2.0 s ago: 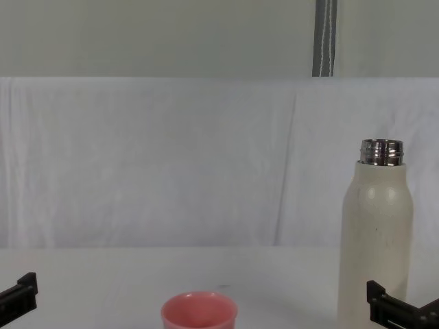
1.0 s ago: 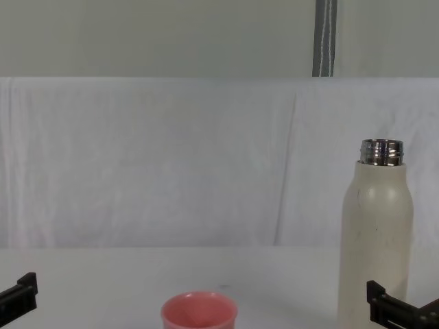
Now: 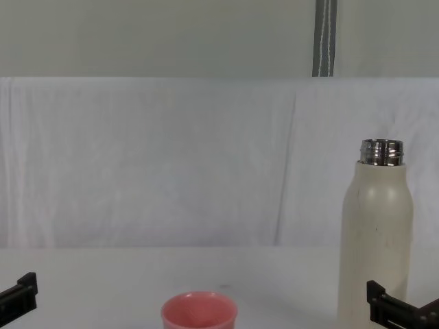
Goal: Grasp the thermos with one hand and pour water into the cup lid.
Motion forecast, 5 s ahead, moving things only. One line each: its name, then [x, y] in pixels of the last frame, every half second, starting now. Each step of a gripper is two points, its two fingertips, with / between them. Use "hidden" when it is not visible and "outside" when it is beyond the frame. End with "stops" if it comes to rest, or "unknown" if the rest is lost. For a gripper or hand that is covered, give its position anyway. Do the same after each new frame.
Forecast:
robot's right gripper: [368, 281]/outside [368, 281]/outside [368, 281]/outside [369, 276]/outside [358, 266]/[425, 253] [351, 262]/[415, 255] [344, 264]/[405, 260] [343, 273]/[403, 268] [337, 264]/[395, 259] stops

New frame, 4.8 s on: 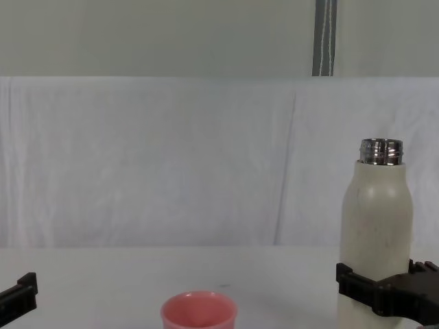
cream thermos bottle: [375, 247] [375, 247] [374, 234] [372, 222] [369, 235] [361, 255] [353, 264] [347, 269] [338, 262] [329, 253] [325, 250]
robot's right gripper: [338, 264]/[392, 259] [337, 264]/[392, 259] [340, 250]/[396, 236] [344, 243]/[400, 209] [346, 261]/[396, 213] [346, 291]/[385, 233] [341, 301]/[376, 240] [338, 305]/[368, 242] [331, 301]/[355, 236] [320, 286]/[342, 221] [322, 282]/[340, 216]

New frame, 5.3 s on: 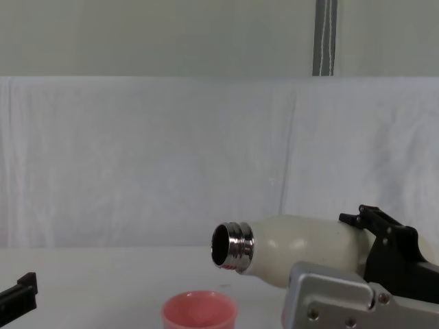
cream thermos bottle: [327, 253] [326, 255] [325, 257] [323, 257] [322, 253] [321, 249] [321, 248] [320, 247] [320, 246] [321, 249] [322, 251]
robot's right gripper: [326, 284]/[342, 217] [325, 285]/[339, 218] [327, 287]/[338, 221] [327, 283]/[337, 217] [327, 277]/[336, 211] [326, 275]/[333, 209] [326, 274]/[333, 208] [325, 273]/[332, 207] [325, 271]/[332, 206] [326, 274]/[333, 208] [326, 278]/[333, 212]

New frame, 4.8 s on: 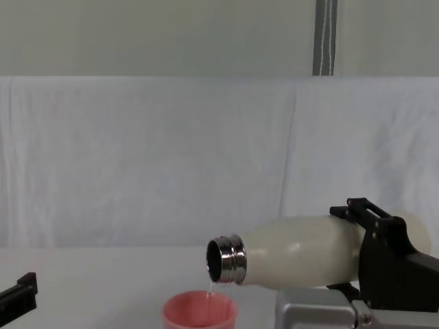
cream thermos bottle: [321, 250] [323, 251] [323, 250] [322, 249] [321, 249] [320, 249] [320, 251] [317, 257] [316, 246] [333, 229] [352, 221]
robot's right gripper: [326, 276]/[333, 210] [327, 278]/[334, 212] [328, 275]/[335, 209] [327, 273]/[333, 207] [328, 272]/[334, 207] [327, 273]/[332, 208] [326, 275]/[331, 210] [321, 283]/[330, 217] [316, 282]/[335, 217] [318, 263]/[359, 209] [325, 246]/[377, 213]

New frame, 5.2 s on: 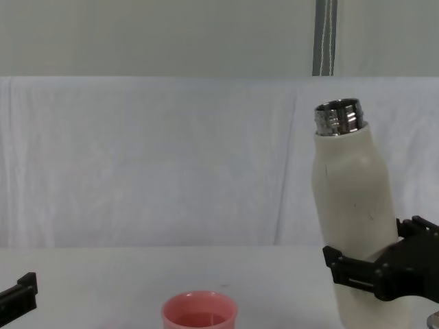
cream thermos bottle: [357, 219] [364, 224] [366, 231] [362, 236] [356, 238] [349, 241] [343, 242] [341, 244] stops
robot's right gripper: [325, 246]/[378, 220] [328, 247]/[382, 232] [330, 253]/[384, 241] [327, 256]/[380, 245] [321, 258]/[374, 248] [314, 261]/[366, 251] [307, 261]/[359, 252] [306, 262]/[358, 252] [306, 264]/[357, 255] stops

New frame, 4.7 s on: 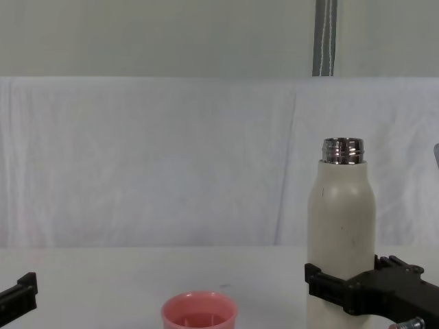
robot's right gripper: [306, 265]/[358, 255] [305, 266]/[359, 256] [305, 265]/[359, 256] [308, 269]/[363, 259] [311, 277]/[366, 267] [319, 287]/[374, 276] [334, 278]/[391, 269] [345, 259]/[405, 252] [351, 259]/[413, 250] [354, 255]/[418, 244] [338, 258]/[403, 244]

